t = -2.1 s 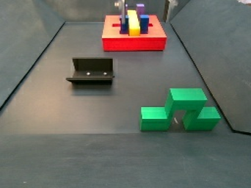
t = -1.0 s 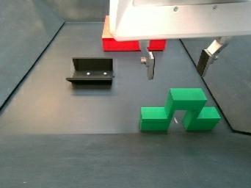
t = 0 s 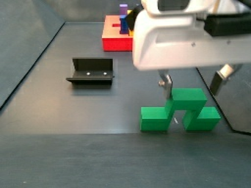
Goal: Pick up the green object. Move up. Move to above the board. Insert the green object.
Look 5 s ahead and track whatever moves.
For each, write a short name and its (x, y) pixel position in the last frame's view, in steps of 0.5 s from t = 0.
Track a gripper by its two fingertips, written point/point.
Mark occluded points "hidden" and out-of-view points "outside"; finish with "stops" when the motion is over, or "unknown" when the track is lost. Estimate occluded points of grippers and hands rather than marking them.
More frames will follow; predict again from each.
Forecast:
green arch-shaped block: (181, 111) (181, 111) (183, 110) (183, 108) (186, 106) (188, 104) (192, 81) (197, 45) (201, 8) hidden hidden
gripper: (167, 96)/(211, 93) (166, 105)/(210, 104) (174, 106)/(193, 105) (175, 104)/(194, 104) (178, 103)/(198, 103) (179, 97)/(198, 97) (186, 83)/(208, 83) (213, 16)/(244, 16) outside outside outside

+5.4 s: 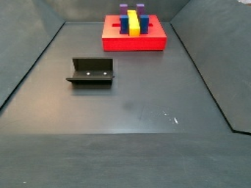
green arch-shaped block: hidden hidden hidden (131, 1) (130, 4) (131, 7) (133, 9) (134, 11) (134, 14) (134, 14) (132, 16)
gripper: outside outside outside outside outside outside outside (128, 5)/(138, 5) (128, 7)/(138, 7) (128, 7)/(138, 7) (127, 9)/(136, 9)

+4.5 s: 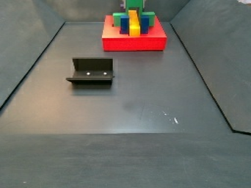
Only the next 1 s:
green arch-shaped block: (134, 14) (132, 16) (132, 24)
gripper: (128, 7)/(138, 7) (127, 9)/(136, 9) (127, 19)/(136, 19)

